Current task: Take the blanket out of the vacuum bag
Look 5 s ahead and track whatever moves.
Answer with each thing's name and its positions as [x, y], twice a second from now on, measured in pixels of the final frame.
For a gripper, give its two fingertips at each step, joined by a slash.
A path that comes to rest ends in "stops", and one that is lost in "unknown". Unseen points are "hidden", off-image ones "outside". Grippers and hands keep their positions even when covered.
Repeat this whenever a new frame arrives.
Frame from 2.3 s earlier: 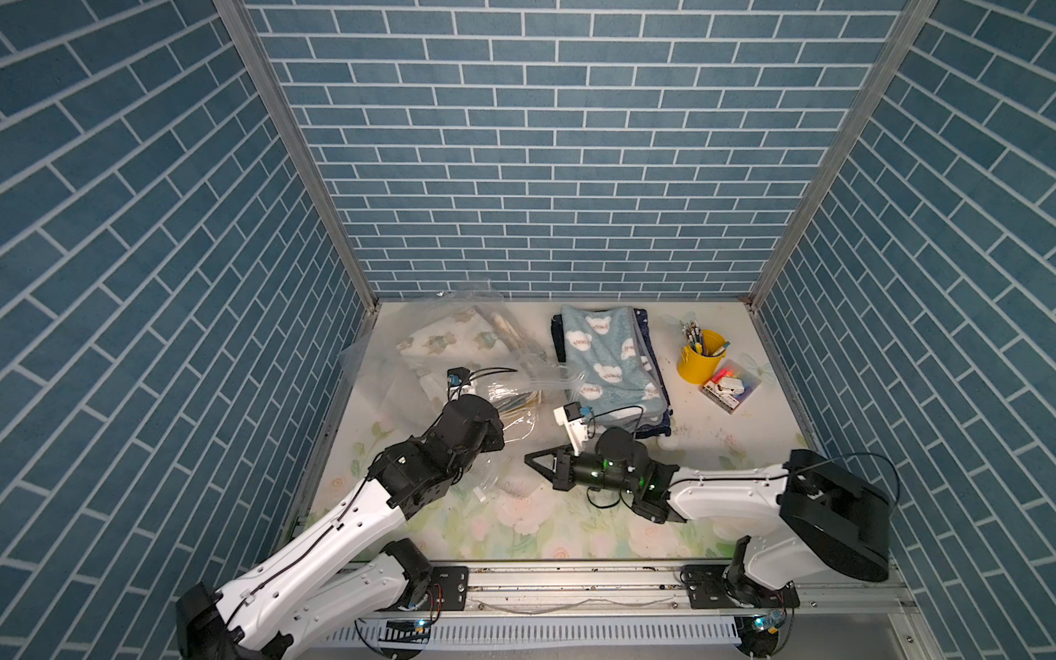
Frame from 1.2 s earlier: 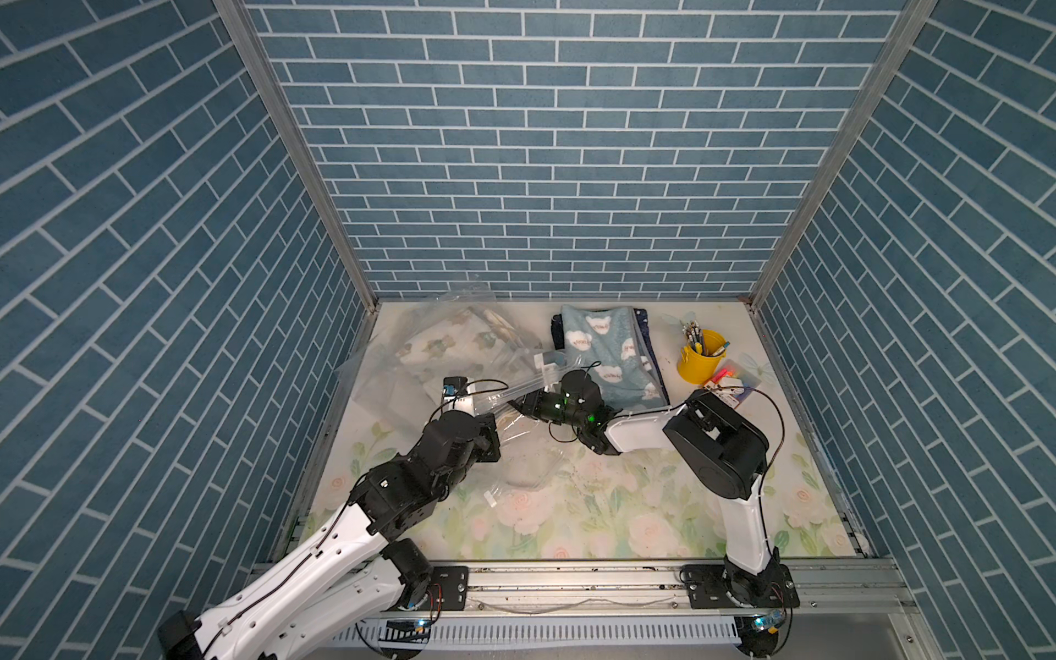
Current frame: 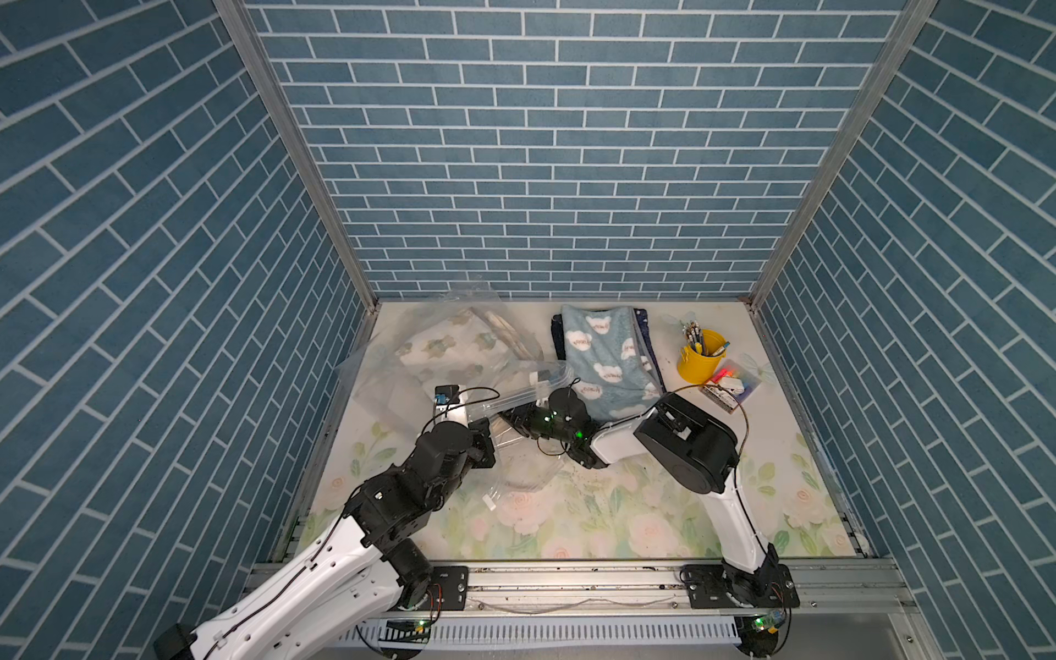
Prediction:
robot's right gripper: [492, 404]/[499, 412] [492, 406]/[493, 407] [483, 395]/[483, 396] [495, 413]/[502, 420] [497, 402]/[503, 408] [497, 403]/[504, 410] [499, 405]/[506, 413] [497, 404]/[503, 413] [496, 399]/[500, 405] [491, 387]/[495, 393] [489, 397]/[494, 406]

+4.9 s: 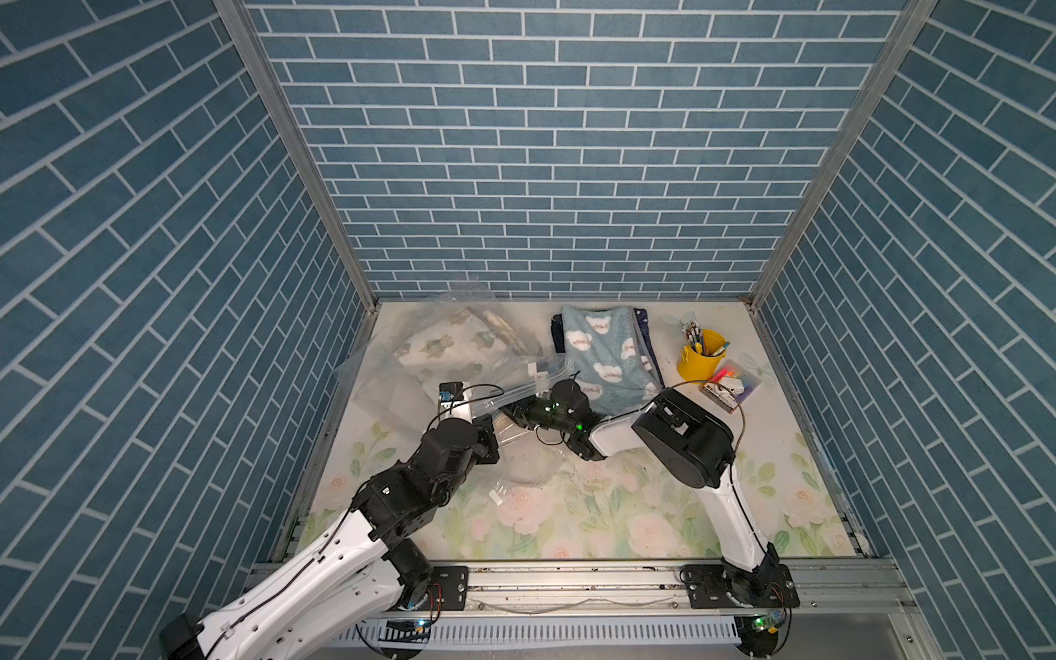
clear plastic vacuum bag: [462, 386] [461, 386] [461, 385] [460, 384] [461, 385] [464, 388] [472, 394] [474, 398] stops
cream patterned blanket: [460, 366] [460, 366] [459, 365] [459, 365] [464, 368] [478, 376] [505, 399] [516, 421] [525, 431] [543, 437] [563, 423]
robot's right gripper: [489, 394]/[495, 403] [485, 395]/[491, 404] [482, 393]/[485, 398] [483, 394]/[484, 394] [484, 384]/[484, 385] [494, 395]/[494, 395] [516, 426]/[516, 426] [511, 460]/[511, 460] [524, 461]/[524, 461] [539, 453]/[539, 453] [553, 412]/[553, 411]

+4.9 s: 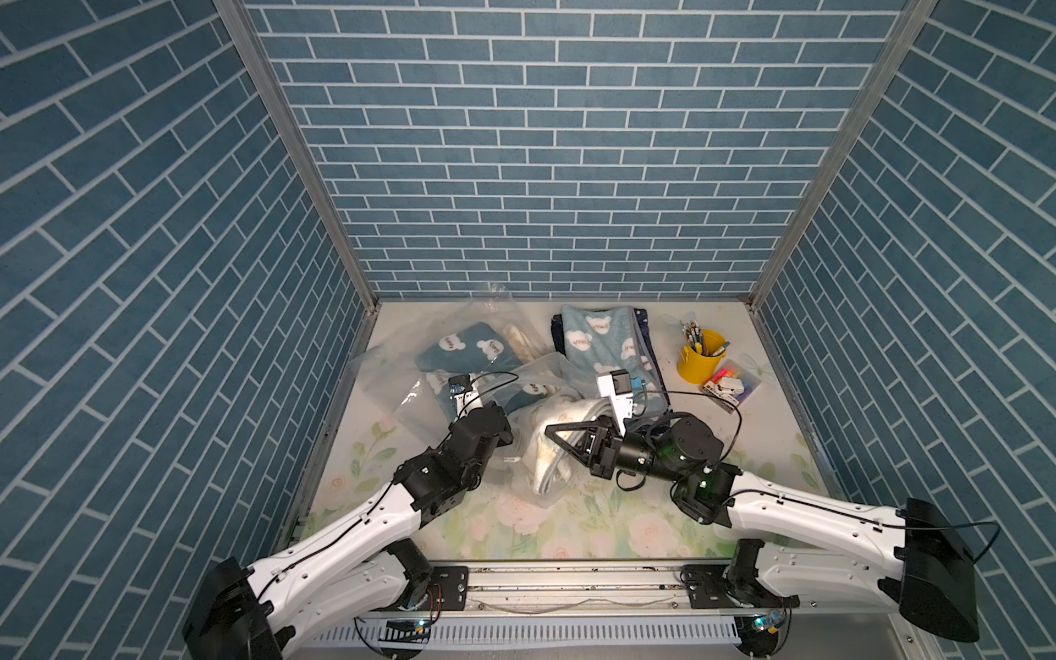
cream patterned blanket: [558, 437] [584, 364] [609, 320] [619, 313] [617, 321] [613, 331] [613, 342] [619, 353] stops
robot's left gripper: [493, 405]/[494, 404] [488, 416]/[489, 415] [475, 426]/[477, 425] [469, 430]/[470, 429] [472, 430]/[473, 430] [474, 428]/[475, 428] [474, 428]/[475, 427] [475, 429]/[477, 428] [477, 428]/[478, 427] [466, 429]/[467, 429] [464, 431]/[465, 431]
robot's right gripper: [548, 428]/[548, 427] [584, 325]/[584, 324] [631, 242]/[631, 242] [631, 286]/[631, 286] [631, 251]/[631, 252] [612, 342]/[612, 343] [622, 344]/[622, 345] [639, 393]/[643, 399] [656, 409]/[669, 416] [595, 389]/[612, 385] [601, 397]/[619, 390]

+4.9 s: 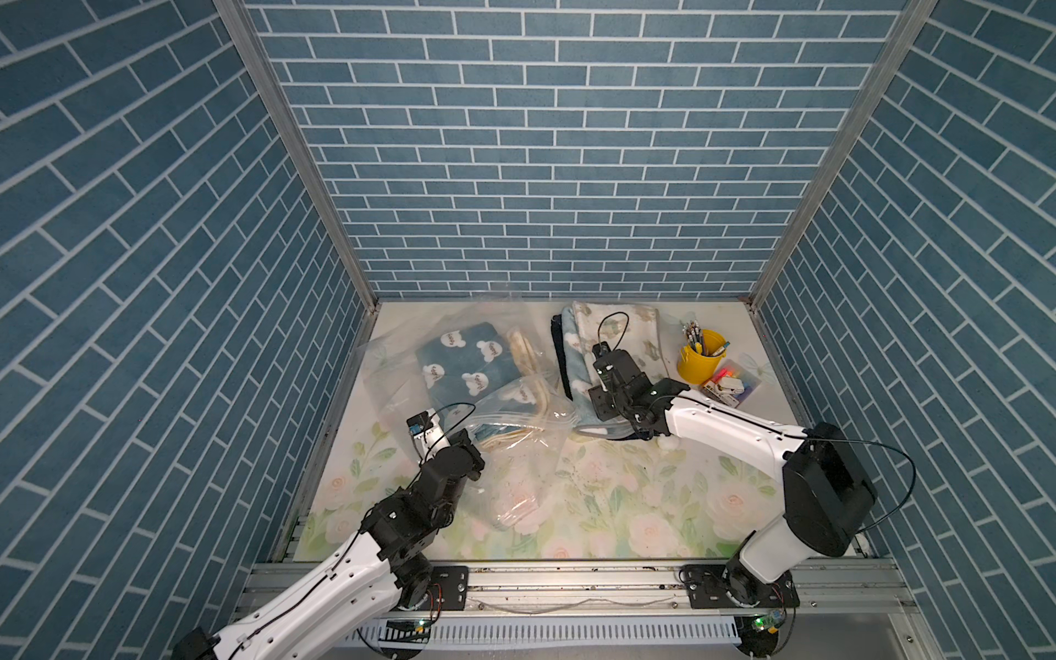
robot's right gripper: [595, 396]/[616, 388] [617, 390]/[624, 387] [602, 403]/[622, 395] [620, 401]/[621, 401] [608, 379]/[609, 379] [595, 374]/[596, 374] [583, 407]/[601, 398] [576, 384]/[590, 379] [573, 409]/[598, 398] [583, 408]/[595, 403] [590, 410]/[593, 409]

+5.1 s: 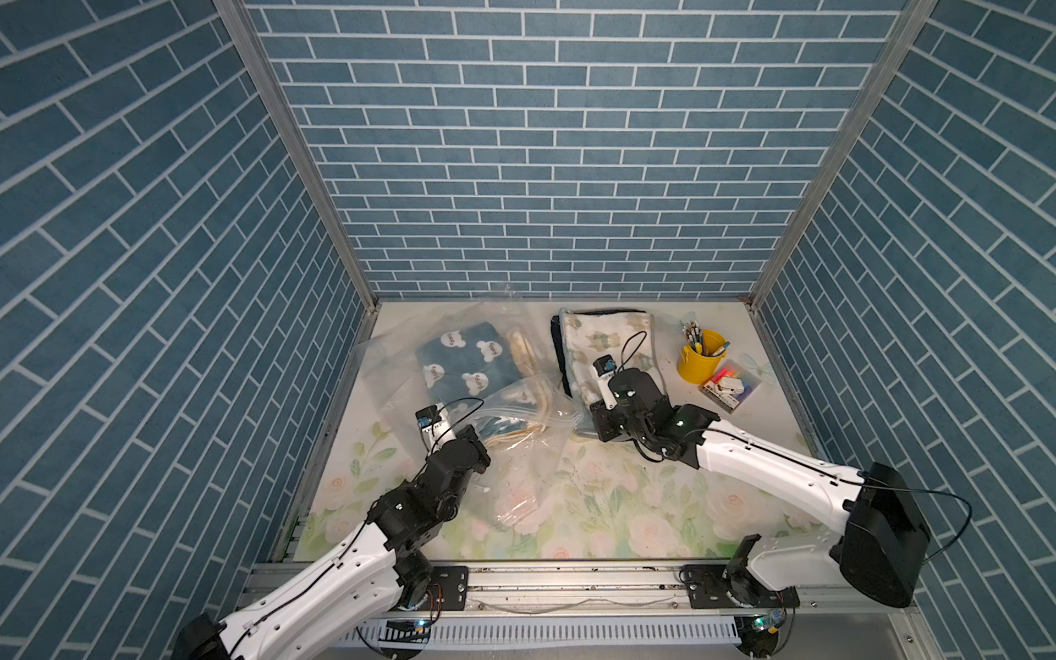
clear plastic vacuum bag: [475, 404] [475, 404] [475, 404] [476, 404] [477, 402] [476, 400] [472, 394] stops
robot's left gripper: [471, 428]/[472, 428] [472, 428]/[473, 428] [473, 427]/[474, 426] [473, 427]/[474, 427] [480, 415]/[482, 414] [492, 415]/[493, 414] [477, 396]/[478, 396] [474, 381]/[486, 378] [482, 411]/[509, 415] [491, 404]/[493, 404] [491, 416]/[493, 417]
robot's right gripper: [590, 409]/[596, 407] [594, 403]/[612, 395] [612, 400]/[617, 400] [612, 386]/[618, 385] [608, 372]/[617, 370] [553, 503]/[554, 501] [536, 483]/[536, 482] [530, 437]/[531, 436] [535, 451]/[540, 450] [522, 475]/[523, 474] [502, 426]/[506, 428]

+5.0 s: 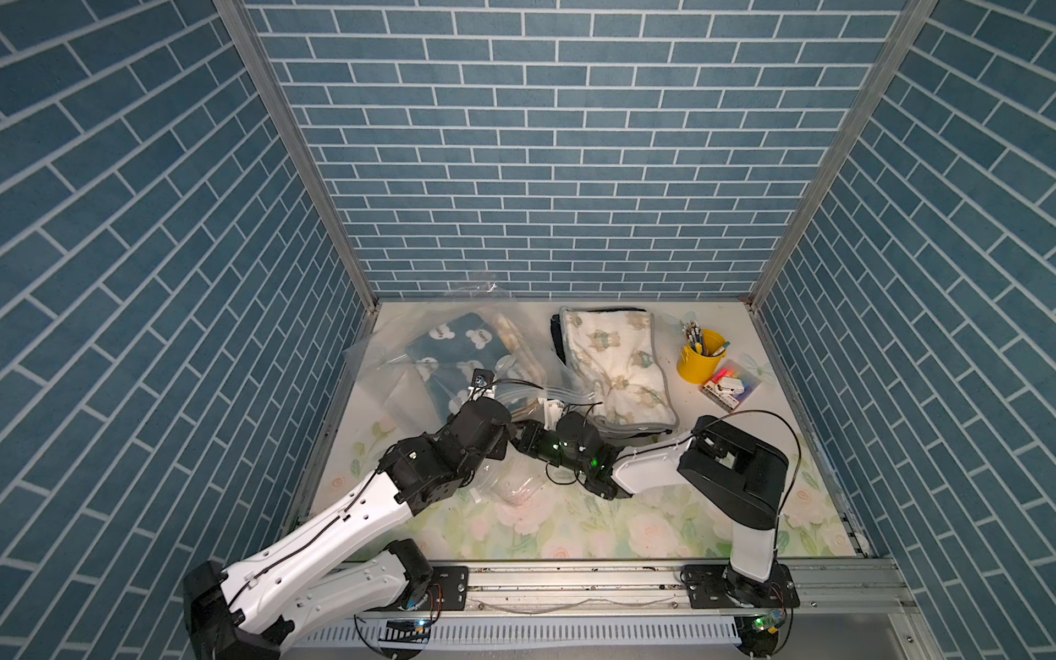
robot's right gripper: [502, 426]/[506, 428] [499, 401]/[506, 410] [496, 406]/[503, 416] [491, 402]/[495, 407] [487, 393]/[488, 393] [489, 398]/[497, 407] [491, 405]/[500, 416] [484, 399]/[493, 412] [486, 404]/[487, 405] [487, 392]/[488, 393] [492, 406]/[493, 407]

